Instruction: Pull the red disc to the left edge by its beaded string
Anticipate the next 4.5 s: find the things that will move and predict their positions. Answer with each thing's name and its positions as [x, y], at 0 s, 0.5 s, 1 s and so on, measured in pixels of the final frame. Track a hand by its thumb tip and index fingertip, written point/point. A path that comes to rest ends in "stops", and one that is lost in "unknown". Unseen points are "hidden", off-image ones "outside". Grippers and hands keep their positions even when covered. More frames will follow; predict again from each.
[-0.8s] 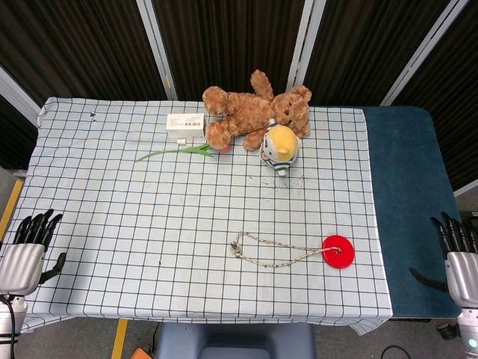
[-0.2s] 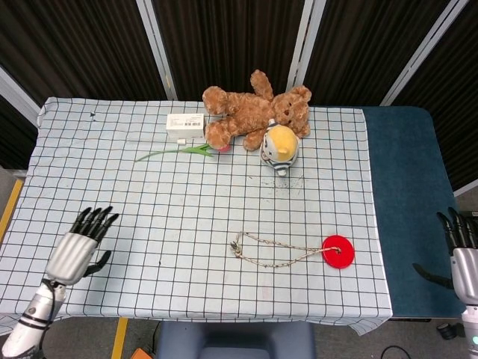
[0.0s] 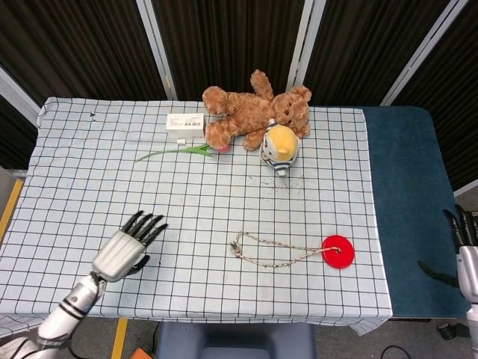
red disc: [338, 251] [338, 251] [338, 251] [337, 251] [335, 252] [328, 252] [304, 252] [225, 241] [142, 229] [117, 226]
beaded string loop: [276, 250] [276, 250] [276, 250] [276, 250] [274, 251] [269, 253] [245, 247] [164, 225] [82, 212] [82, 214]
left robot hand: [148, 257]/[167, 224] [203, 266]/[229, 243] [224, 259]/[245, 243] [237, 254]/[253, 244] [234, 254]/[243, 246] [223, 255]/[230, 247] [197, 243]/[205, 233] [112, 211]/[118, 198] [30, 192]/[31, 179] [57, 194]/[58, 179]
right robot hand: [418, 262]/[444, 210] [428, 262]/[458, 210] [430, 261]/[460, 211] [432, 261]/[461, 211] [432, 261]/[462, 211] [432, 261]/[461, 211] [429, 259]/[458, 209] [423, 258]/[451, 208] [420, 258]/[446, 208] [419, 260]/[445, 209]

